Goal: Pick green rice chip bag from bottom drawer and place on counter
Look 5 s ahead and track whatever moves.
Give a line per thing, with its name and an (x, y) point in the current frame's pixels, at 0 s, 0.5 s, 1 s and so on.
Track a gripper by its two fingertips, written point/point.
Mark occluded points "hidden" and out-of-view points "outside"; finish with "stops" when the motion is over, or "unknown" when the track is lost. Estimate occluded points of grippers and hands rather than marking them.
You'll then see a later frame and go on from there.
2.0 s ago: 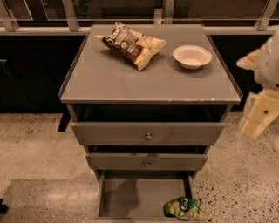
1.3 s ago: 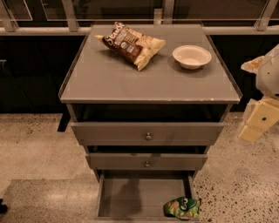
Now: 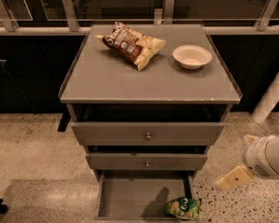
robot gripper with yellow fingers: (215, 186)/(245, 137) (219, 196)/(252, 146) (218, 204)/(253, 162) (214, 205)/(247, 171) (212, 205)/(248, 172) (200, 207)/(234, 178) (191, 211)/(223, 184) (188, 214)/(217, 190) (189, 216)/(218, 196) (191, 217)/(219, 201) (191, 218)/(219, 203)

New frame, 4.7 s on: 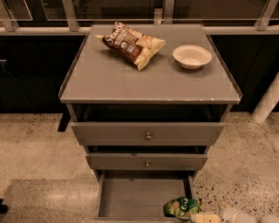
green rice chip bag: (183, 208) (183, 208) (183, 208) (182, 208) (180, 206) (177, 205) (174, 205) (170, 205) stops
robot gripper with yellow fingers: (191, 218)/(219, 203) (189, 218)/(216, 205) (183, 219)/(207, 212) (178, 218)/(198, 210) (173, 217)/(191, 209) (170, 216)/(187, 208) (171, 215)/(183, 208) (176, 213)/(180, 209) stops

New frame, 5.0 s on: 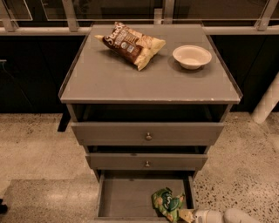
robot gripper with yellow fingers: (178, 212)/(180, 210) (175, 213)/(181, 209) (169, 215)/(184, 207) (168, 214)/(185, 205) (167, 215)/(184, 204) (164, 215)/(182, 204) (161, 215)/(178, 204) (162, 215)/(175, 206) (165, 214)/(172, 208) (167, 214)/(171, 209) (172, 214)/(175, 210)

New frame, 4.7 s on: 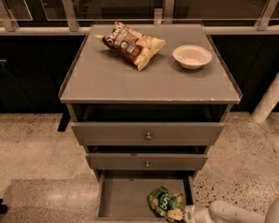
green rice chip bag: (165, 203) (170, 203) (176, 203) (178, 194) (179, 189) (180, 187) (180, 185) (187, 169) (194, 146) (197, 132) (195, 129)
robot gripper with yellow fingers: (167, 213)/(170, 210) (175, 214)/(178, 210) (183, 215)/(185, 211) (187, 205)/(189, 201) (189, 200)/(191, 196) (190, 198)/(193, 194) (192, 196)/(194, 191) (200, 181)/(202, 176) (209, 159)/(211, 154) (213, 145)/(216, 139) (211, 142)/(214, 136)

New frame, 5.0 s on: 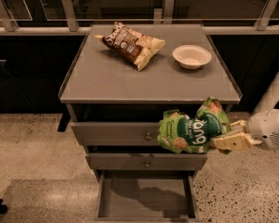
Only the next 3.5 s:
green rice chip bag: (195, 129) (195, 109) (185, 91) (174, 78) (168, 73) (162, 68) (160, 69) (160, 71)
robot gripper with yellow fingers: (211, 142)/(214, 136) (213, 123)/(215, 117) (204, 103)/(206, 97) (192, 88)/(194, 82) (185, 83)/(187, 77) (178, 77)/(181, 72) (175, 78)/(178, 69) (173, 80)/(178, 67)

